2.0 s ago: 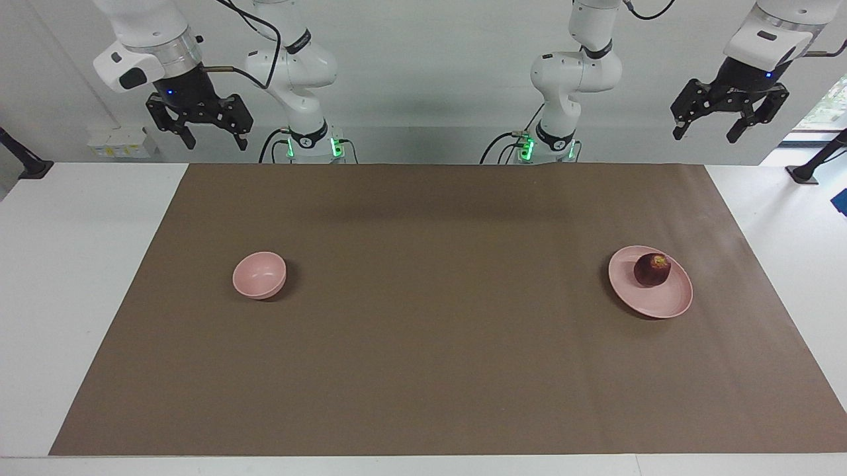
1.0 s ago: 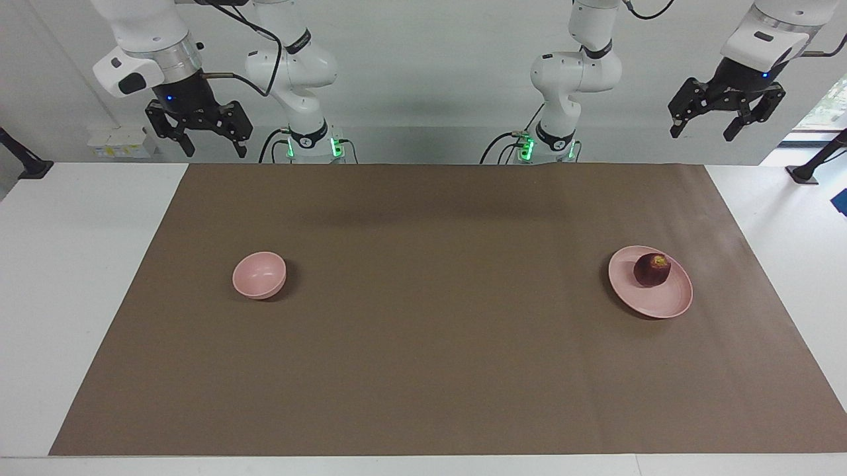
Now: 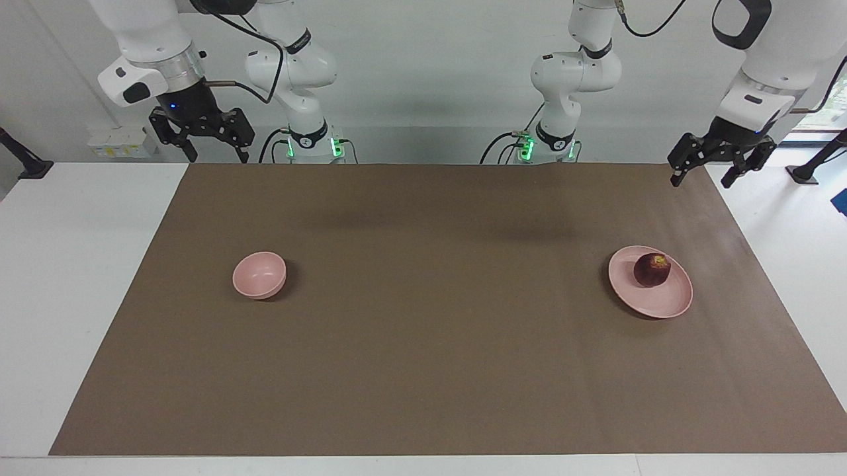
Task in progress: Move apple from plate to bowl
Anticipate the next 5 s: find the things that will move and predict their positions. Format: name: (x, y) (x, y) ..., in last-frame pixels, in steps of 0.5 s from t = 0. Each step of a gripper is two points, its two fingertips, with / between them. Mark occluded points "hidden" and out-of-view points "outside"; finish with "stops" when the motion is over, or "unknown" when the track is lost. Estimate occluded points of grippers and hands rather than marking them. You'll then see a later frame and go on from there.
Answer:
dark red apple: (652, 270) (652, 270) (652, 270) (652, 270) (651, 270) (652, 269) (644, 264) (582, 254) (509, 236) (465, 220) (443, 213)
robot's left gripper: (677, 185)/(724, 186) (662, 233)/(705, 234) (648, 269)/(686, 269) (638, 270)/(674, 270) (643, 272)/(668, 272) (644, 273)/(669, 273) (649, 263)/(675, 264) (569, 253)/(592, 258) (501, 233)/(521, 242) (460, 214)/(477, 226) (441, 207)/(456, 220)
robot's right gripper: (196, 159)/(244, 160) (197, 162)/(244, 164) (197, 165)/(244, 166) (197, 165)/(245, 166) (198, 165)/(245, 167) (198, 165)/(245, 167) (198, 165)/(245, 167) (196, 166)/(243, 168) (198, 167)/(245, 169) (237, 186)/(276, 183) (301, 195)/(327, 198)

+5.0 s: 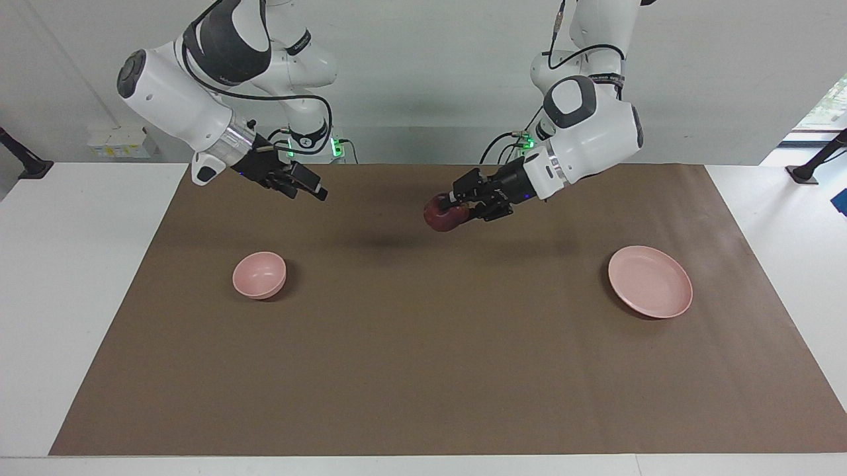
dark red apple: (445, 213) (431, 210) (431, 210) (432, 210) (434, 213) (435, 213) (440, 214) (442, 213) (442, 215) (437, 220) (404, 231)
robot's left gripper: (442, 207)/(458, 220) (429, 204)/(444, 218) (429, 204)/(444, 218) (429, 204)/(445, 218) (431, 208)/(447, 221) (431, 208)/(446, 221) (432, 209)/(448, 223) (428, 200)/(452, 221) (436, 208)/(466, 229) (441, 212)/(472, 233) (455, 224)/(490, 241)
robot's right gripper: (297, 195)/(325, 197) (343, 200)/(353, 217) (377, 201)/(376, 231) (404, 199)/(401, 230) (426, 201)/(424, 232) (436, 204)/(436, 231) (439, 207)/(439, 231) (441, 207)/(441, 230) (442, 207)/(442, 230) (437, 212)/(439, 234) (406, 226)/(412, 246)

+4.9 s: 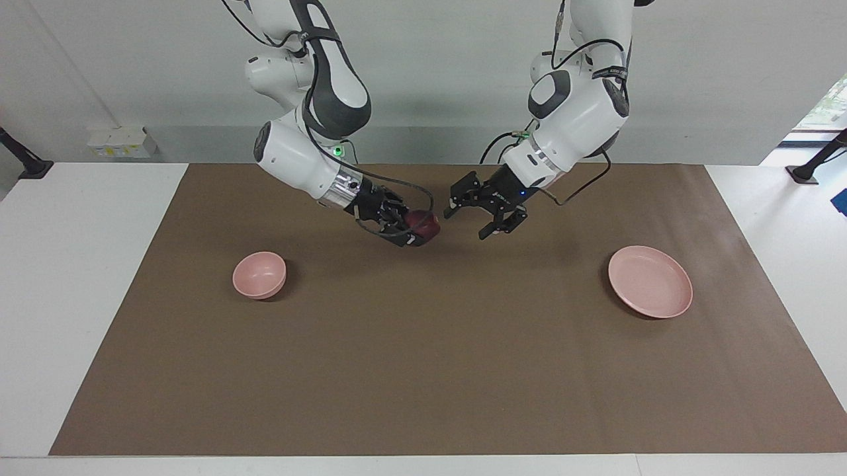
dark red apple: (420, 227) (356, 240) (288, 252) (268, 262) (256, 272) (257, 275) stops
robot's left gripper: (447, 217)/(479, 237) (504, 243)/(544, 253) (558, 251)/(598, 255) (621, 223)/(667, 224) (663, 163)/(713, 163) (673, 136)/(724, 138) (678, 135)/(729, 138) (680, 103)/(733, 106) (681, 106)/(733, 109) (680, 116)/(732, 117) (673, 129)/(723, 131)
robot's right gripper: (417, 222)/(421, 242) (366, 238)/(378, 254) (282, 249)/(303, 259) (246, 260)/(268, 269) (246, 269)/(268, 278) (250, 273)/(272, 282) (240, 268)/(269, 280) (196, 210)/(234, 220) (193, 140)/(238, 144) (175, 113)/(224, 116) (178, 122)/(227, 125)

